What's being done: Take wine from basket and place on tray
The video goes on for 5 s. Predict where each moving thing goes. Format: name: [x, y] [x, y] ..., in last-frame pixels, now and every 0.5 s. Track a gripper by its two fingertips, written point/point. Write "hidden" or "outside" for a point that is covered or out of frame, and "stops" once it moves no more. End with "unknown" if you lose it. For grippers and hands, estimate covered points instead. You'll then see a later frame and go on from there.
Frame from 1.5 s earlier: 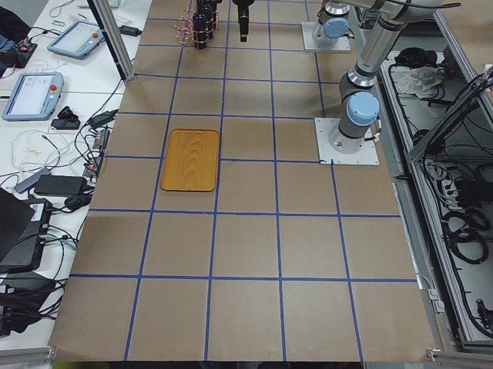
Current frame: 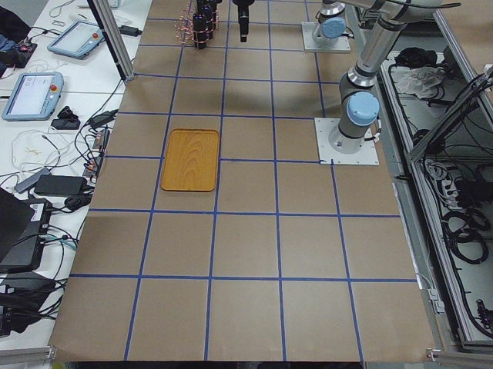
dark wine bottle: [206, 18] [206, 18] [206, 18] [207, 14] [209, 4] [216, 13] [225, 27] [229, 45] [230, 63] stops
left gripper: outside outside outside outside outside outside [230, 10]/[230, 7] [230, 22]/[230, 19] [230, 40]/[230, 37] outside outside

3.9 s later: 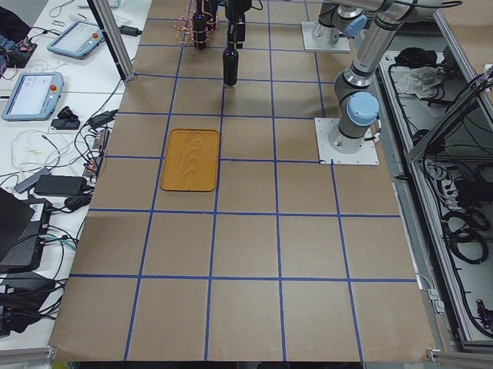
dark wine bottle: [230, 62] [231, 64] [231, 66] [231, 67] [231, 67] [231, 67] [231, 67] [231, 67] [220, 82] [205, 103] [189, 125]
right gripper: [240, 48]/[240, 42] [240, 49]/[240, 42] [240, 50]/[240, 43] [239, 49]/[239, 43] [234, 47]/[234, 40] [230, 46]/[230, 39] [230, 46]/[230, 41] [230, 47]/[230, 44] [220, 64]/[220, 61] [205, 86]/[205, 83] [190, 109]/[190, 106]

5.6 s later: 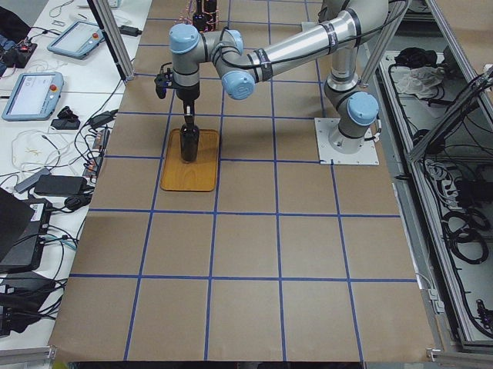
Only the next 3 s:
right gripper: [189, 125]/[189, 121] [193, 121]/[193, 116] [197, 118]/[197, 112] [201, 115]/[201, 107] [214, 80]/[215, 73] [226, 50]/[227, 43] [229, 47]/[230, 40]

